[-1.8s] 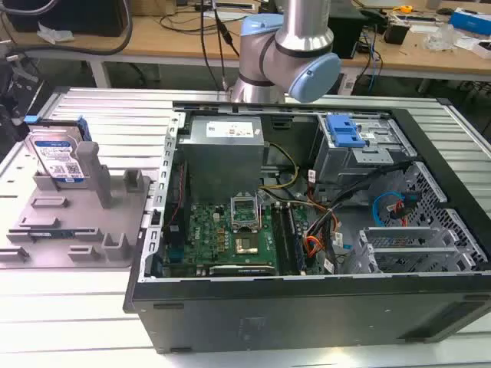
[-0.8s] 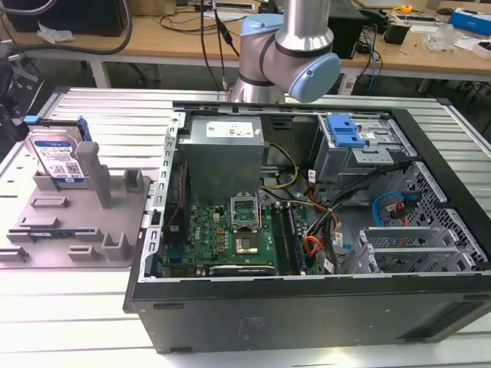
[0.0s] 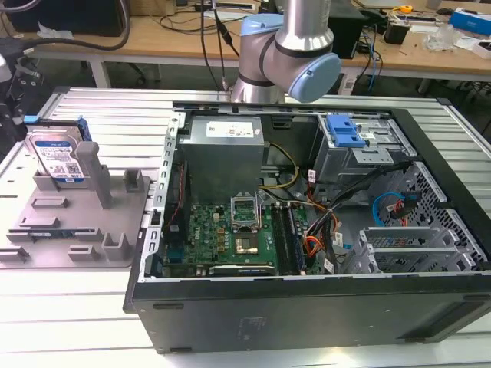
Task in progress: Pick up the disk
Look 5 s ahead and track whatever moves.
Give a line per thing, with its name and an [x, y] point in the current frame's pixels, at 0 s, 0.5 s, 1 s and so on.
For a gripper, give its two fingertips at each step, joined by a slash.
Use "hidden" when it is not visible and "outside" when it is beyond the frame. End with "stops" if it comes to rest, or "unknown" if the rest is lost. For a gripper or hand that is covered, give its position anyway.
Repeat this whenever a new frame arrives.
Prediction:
robot gripper: [20, 140]/[26, 131] [20, 140]/[25, 131] [19, 140]/[25, 131] [21, 139]/[24, 132] [26, 136]/[23, 132] [33, 132]/[21, 133] [32, 132]/[23, 130] stops

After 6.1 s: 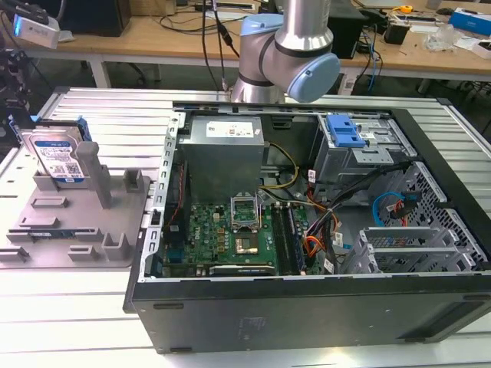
robot gripper: [28, 128]/[32, 120] [26, 126]/[37, 114] [23, 123]/[38, 110] [21, 120]/[36, 107] [21, 118]/[36, 105] [21, 121]/[36, 108] [22, 126]/[37, 112] [23, 127]/[38, 114] [24, 129]/[39, 115] stops

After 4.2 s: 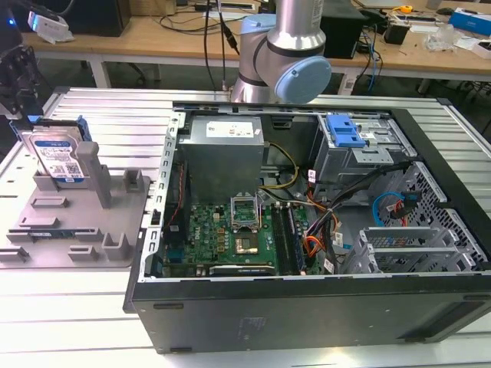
robot gripper: [25, 130]/[39, 116] [25, 130]/[39, 116] [25, 132]/[40, 118] [26, 134]/[41, 120] [27, 136]/[42, 122] [28, 139]/[42, 125] [29, 140]/[43, 127] [29, 142]/[43, 128] [30, 143]/[44, 130] stops

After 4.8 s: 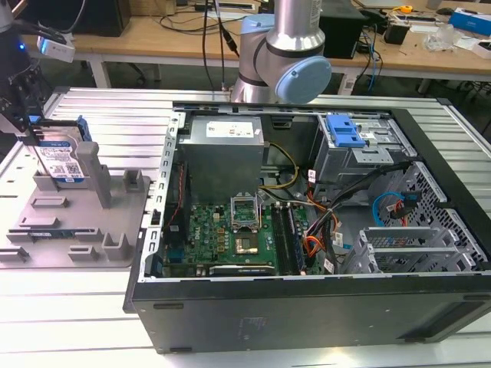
hard disk in blue caddy: [57, 152] [57, 152] [57, 152] [57, 152] [57, 152] [57, 151] [56, 149] [53, 141] [48, 131] [42, 119] [34, 99]
robot gripper: [32, 145]/[44, 132] [34, 145]/[43, 134] [35, 145]/[42, 135] [35, 145]/[42, 135] [35, 145]/[42, 135] [34, 144]/[42, 134] [33, 142]/[41, 132] [28, 132]/[35, 122] [21, 121]/[29, 111] [13, 107]/[22, 97] [3, 84]/[11, 74]

